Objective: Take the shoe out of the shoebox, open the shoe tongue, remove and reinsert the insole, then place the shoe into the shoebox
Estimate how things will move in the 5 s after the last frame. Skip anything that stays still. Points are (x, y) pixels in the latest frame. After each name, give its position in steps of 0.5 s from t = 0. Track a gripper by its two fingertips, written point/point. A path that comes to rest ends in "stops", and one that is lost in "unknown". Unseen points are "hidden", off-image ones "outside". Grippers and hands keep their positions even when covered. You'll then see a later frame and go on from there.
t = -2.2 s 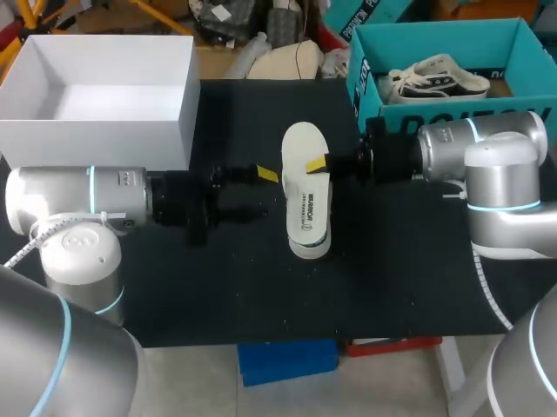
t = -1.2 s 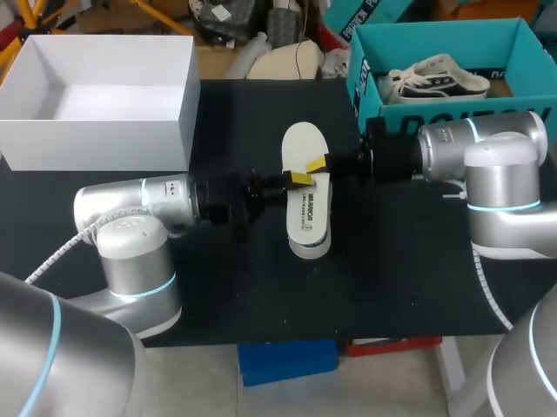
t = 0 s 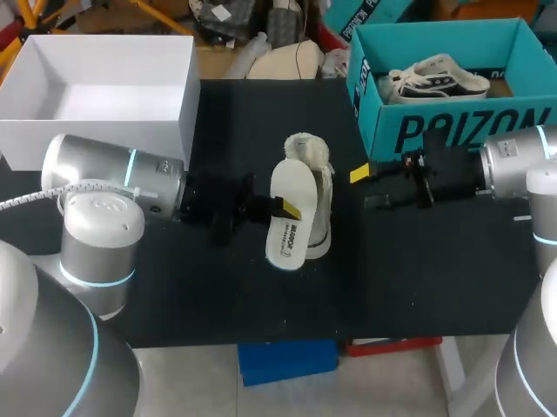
white insole: (292, 215) (287, 231) (285, 239) (284, 246) (290, 240) (303, 225) (305, 220) (305, 218) (306, 216) (307, 212) (308, 205)
robot's left gripper: (302, 213)/(301, 215) (298, 227)/(297, 229) (289, 245)/(287, 248) (287, 259)/(285, 261) (304, 242)/(301, 245) (313, 222)/(310, 225) (317, 211)/(310, 218) (322, 208)/(302, 225) (314, 226)/(298, 238) (304, 228)/(301, 230) (307, 210)/(305, 212)
robot's right gripper: (350, 179)/(363, 201) (355, 186)/(373, 207) (370, 203)/(394, 218) (384, 212)/(409, 226) stops

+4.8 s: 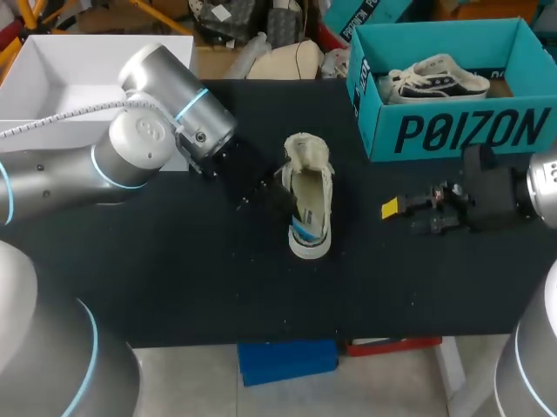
robot's left gripper: (305, 216)/(303, 218) (311, 212)/(309, 214) (311, 220)/(307, 222) (333, 192)/(303, 207) (309, 211)/(306, 212) (306, 225)/(306, 225) (316, 223)/(316, 223) (316, 150)/(316, 150) (293, 107)/(293, 107) (306, 134)/(306, 134) (311, 117)/(311, 117)

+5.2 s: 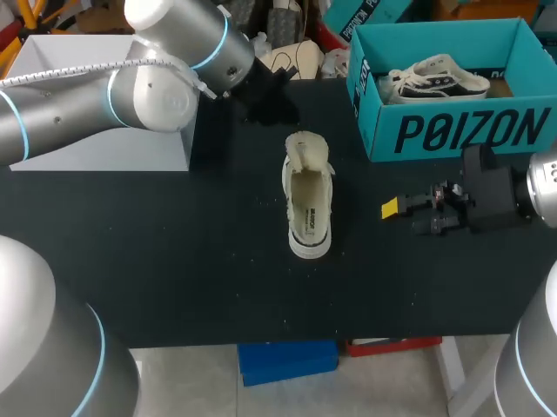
robot's left gripper: (301, 115)/(301, 115) (304, 128)/(304, 128) (319, 136)/(319, 136) (314, 147)/(314, 147) (313, 168)/(313, 168) (318, 180)/(318, 180) (322, 176)/(322, 176) (321, 188)/(321, 188) (332, 170)/(332, 170) (307, 163)/(307, 163) (302, 161)/(277, 169)

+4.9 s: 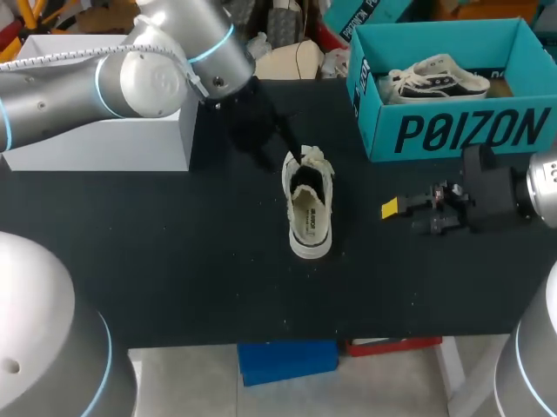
black and white canvas shoe: (308, 200) (308, 200) (308, 200) (308, 200) (310, 175) (312, 151) (278, 128) (219, 106) (159, 84) (121, 72) (97, 65)
white insole: (308, 202) (308, 202) (308, 202) (308, 202) (311, 178) (313, 154) hidden hidden hidden hidden hidden
robot's left gripper: (302, 158)/(282, 166) (295, 177)/(275, 180) (298, 195)/(278, 196) (297, 199)/(280, 201) (296, 198)/(295, 198) (303, 166)/(302, 166) (285, 107)/(283, 108) (207, 87)/(206, 88) (130, 83)/(129, 84) (128, 86)/(127, 87) (97, 78)/(96, 79)

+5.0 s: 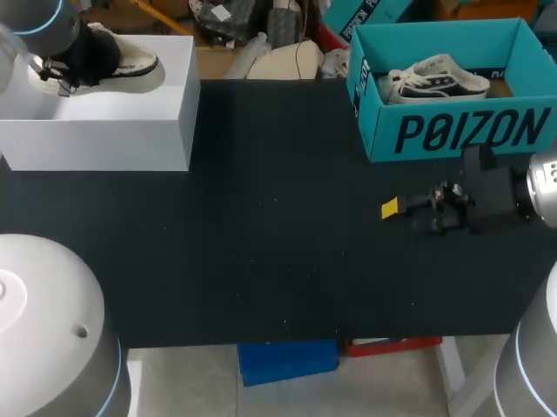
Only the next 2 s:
black and white canvas shoe: (97, 65) (96, 85) (98, 103) (100, 112) (101, 120)
robot's left gripper: (97, 78)/(96, 79) (96, 96)/(96, 97) (100, 116)/(100, 118) (105, 109)/(100, 125) (115, 74)/(112, 107)

